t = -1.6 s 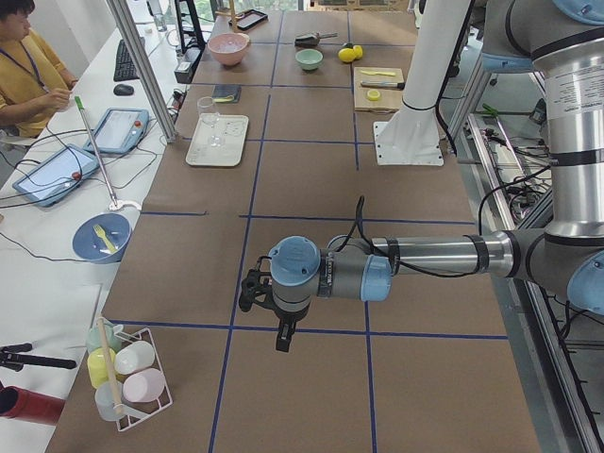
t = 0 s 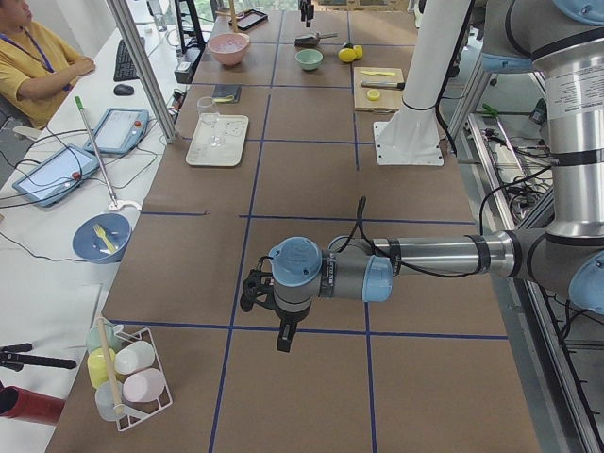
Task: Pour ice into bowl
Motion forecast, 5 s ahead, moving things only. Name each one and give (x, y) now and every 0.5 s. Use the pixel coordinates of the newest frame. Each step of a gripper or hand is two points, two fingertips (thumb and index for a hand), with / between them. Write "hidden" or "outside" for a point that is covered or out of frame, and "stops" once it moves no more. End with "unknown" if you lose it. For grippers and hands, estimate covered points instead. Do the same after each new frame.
green bowl: (309, 59) (309, 59) (309, 59) (308, 59) (305, 64) (298, 82) (291, 100) (291, 125) (292, 153) (293, 167) (293, 167)
hand on the left: (90, 60)/(94, 66) (86, 60)/(92, 66) (83, 60)/(89, 65) (67, 63)/(72, 70) (57, 65)/(63, 72) (60, 62)/(67, 68) (63, 58)/(71, 64) (56, 62)/(63, 69) (46, 68)/(52, 76) (38, 66)/(43, 74) (30, 57)/(38, 63)
hand on the right: outside outside (69, 79)/(68, 88) outside outside outside (74, 64)/(77, 72) (73, 65)/(77, 74) (72, 67)/(76, 77) (57, 58)/(57, 65) (27, 36)/(21, 37)
robot's right gripper: (309, 31)/(305, 26) (309, 50)/(305, 44) (311, 59)/(307, 54) (308, 60)/(307, 59) (302, 58)/(302, 58) (292, 73)/(292, 73) (289, 100)/(289, 99) (289, 137)/(289, 136) (292, 157)/(292, 157) (293, 161)/(294, 157) (275, 141)/(279, 131)

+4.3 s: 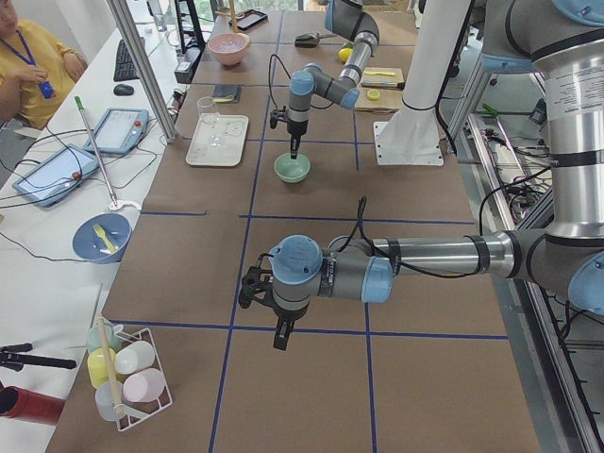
hand on the left: (42, 71)/(46, 79) (34, 61)/(40, 68) outside outside outside (44, 73)/(52, 81) (52, 77)/(60, 84) (61, 81)/(68, 87) stops
hand on the right: (72, 68)/(75, 78) (41, 47)/(38, 50) (21, 22)/(16, 28) (31, 39)/(27, 45) (40, 56)/(37, 63) (49, 67)/(46, 74) (56, 70)/(54, 78) (64, 74)/(62, 82) stops
robot's left gripper: (282, 341)/(292, 306) (282, 341)/(292, 306) (274, 330)/(286, 297) (239, 304)/(260, 276) (220, 259)/(246, 238) (252, 246)/(269, 222) (289, 260)/(299, 235) (306, 266)/(310, 241) (303, 270)/(308, 247) (291, 275)/(298, 252) (280, 276)/(287, 253)
robot's right gripper: (294, 159)/(294, 159) (287, 156)/(289, 147) (265, 119)/(268, 109) (259, 72)/(258, 65) (268, 34)/(263, 27) (285, 21)/(280, 15) (290, 20)/(285, 14) stops

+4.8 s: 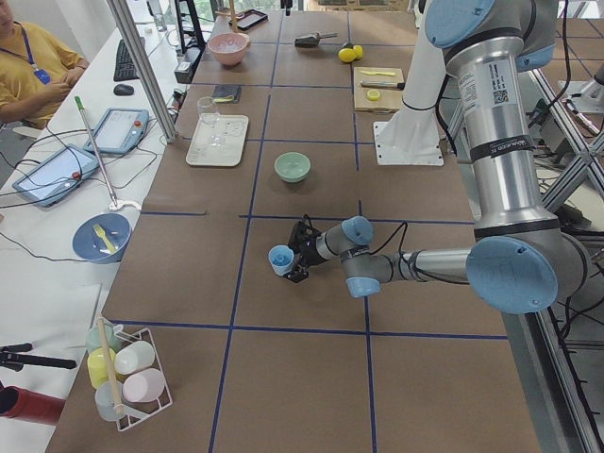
light blue cup: (281, 260) (278, 260) (276, 260) (274, 260) (269, 245) (260, 221) (251, 196) (255, 178) (263, 160) (267, 156) (268, 155)
robot's left gripper: (284, 276)/(291, 254) (275, 275)/(282, 254) (272, 276)/(278, 255) (272, 274)/(278, 253) (272, 263)/(278, 248) (260, 237)/(271, 227) (244, 202)/(258, 199) (236, 180)/(248, 180) (255, 160)/(264, 165) (261, 152)/(269, 162) (261, 148)/(268, 162)

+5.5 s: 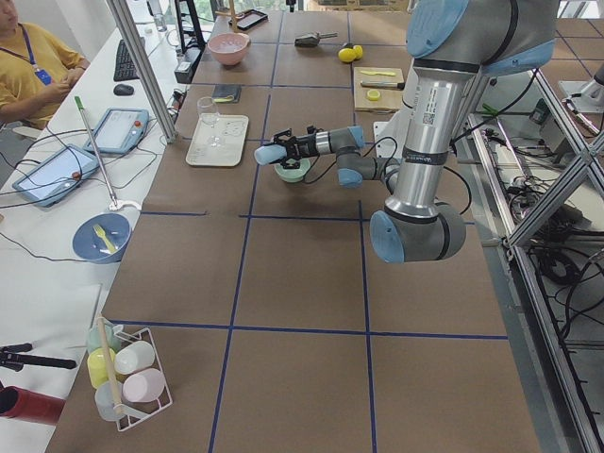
light blue cup: (270, 154) (272, 154) (273, 154) (274, 154) (274, 152) (274, 150) (275, 147) (277, 143) (278, 141) (278, 155) (277, 173)
robot's left gripper: (264, 146)/(269, 162) (266, 146)/(270, 163) (268, 146)/(271, 163) (269, 146)/(272, 163) (269, 146)/(272, 164) (268, 143)/(271, 160) (269, 140)/(271, 157) (272, 136)/(274, 152) (273, 142)/(279, 147) (277, 138)/(284, 128) (279, 146)/(285, 135)

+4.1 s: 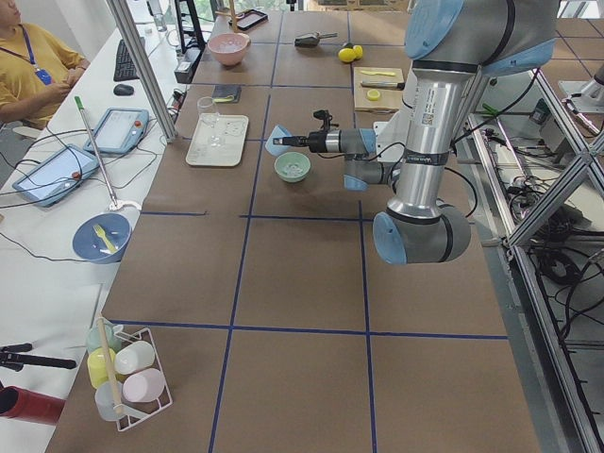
light blue cup: (278, 141) (277, 159) (277, 177) (276, 195) (277, 215) (278, 235) (280, 256) (283, 260) stops
robot's left gripper: (274, 142)/(280, 143) (278, 137)/(284, 126) (278, 153)/(285, 143) (269, 197)/(276, 184) (273, 242)/(275, 226) (276, 267)/(278, 250) (278, 271)/(279, 255) (280, 271)/(282, 254) (283, 271)/(285, 255) (283, 269)/(287, 247) (265, 263)/(274, 242)

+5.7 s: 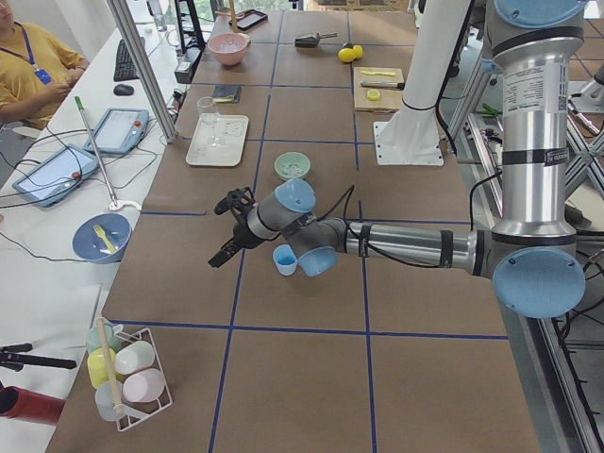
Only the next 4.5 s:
robot's left gripper: (213, 264)/(232, 246) (212, 291)/(231, 268) (237, 312)/(248, 280) (242, 313)/(251, 279) (240, 310)/(249, 276) stops
robot's right gripper: (296, 13)/(292, 7) (293, 9)/(290, 3) (291, 17)/(286, 11) (290, 45)/(286, 40) (292, 84)/(291, 77) (284, 124)/(286, 113) (285, 148)/(287, 134) (288, 157)/(290, 144) (291, 160)/(292, 151) (293, 158)/(293, 157)

